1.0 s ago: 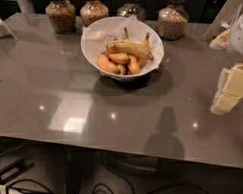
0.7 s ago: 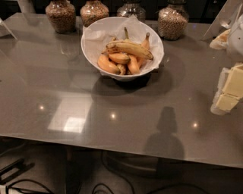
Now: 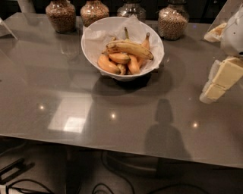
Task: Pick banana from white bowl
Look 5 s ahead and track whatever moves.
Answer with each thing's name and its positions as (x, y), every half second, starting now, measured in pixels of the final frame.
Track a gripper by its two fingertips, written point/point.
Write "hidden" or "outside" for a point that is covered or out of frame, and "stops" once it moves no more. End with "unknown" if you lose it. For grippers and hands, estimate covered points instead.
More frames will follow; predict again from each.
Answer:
robot gripper: (205, 38)/(203, 100) (192, 30)/(189, 89) (180, 22)/(174, 79) (167, 19)/(162, 69) (156, 24)/(153, 59) (147, 28)/(146, 53) (142, 30)/(142, 53) (137, 33)/(137, 55) (133, 36)/(134, 57) (131, 39)/(133, 57) (130, 41)/(132, 56)

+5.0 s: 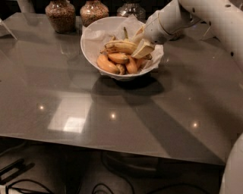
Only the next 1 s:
yellow banana with brown spots: (128, 48) (130, 46) (136, 43)
robot gripper: (130, 41)/(132, 56) (132, 39)/(133, 53) (139, 36)/(139, 50)

